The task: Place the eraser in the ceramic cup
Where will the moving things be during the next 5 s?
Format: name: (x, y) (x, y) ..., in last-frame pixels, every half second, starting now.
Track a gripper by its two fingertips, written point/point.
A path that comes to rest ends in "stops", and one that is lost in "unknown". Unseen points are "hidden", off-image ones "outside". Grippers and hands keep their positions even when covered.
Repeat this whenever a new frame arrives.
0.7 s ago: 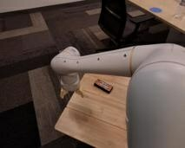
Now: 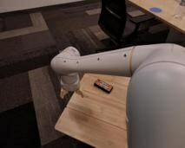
robot's right gripper: (65, 97)/(83, 95) (65, 97)/(83, 95) (65, 97)/(83, 95) (65, 97)/(83, 95) (65, 97)/(83, 95) (73, 98)/(89, 90) (84, 98)/(93, 84) (86, 97)/(94, 83) (88, 89)/(94, 76) (92, 86)/(98, 74) (95, 83)/(101, 73)

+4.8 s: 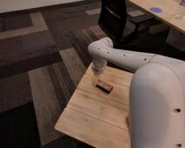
black and orange eraser: (103, 86) (103, 86) (103, 86) (104, 86) (107, 85) (121, 84) (138, 84) (146, 80) (179, 90) hidden hidden
robot's right gripper: (94, 84)/(100, 73) (94, 84)/(100, 73) (93, 86)/(98, 76) (94, 82)/(96, 80) (99, 78)/(99, 77) (115, 71)/(115, 70) (127, 74)/(128, 73) (143, 69)/(144, 68) (181, 76)/(182, 75) outside outside

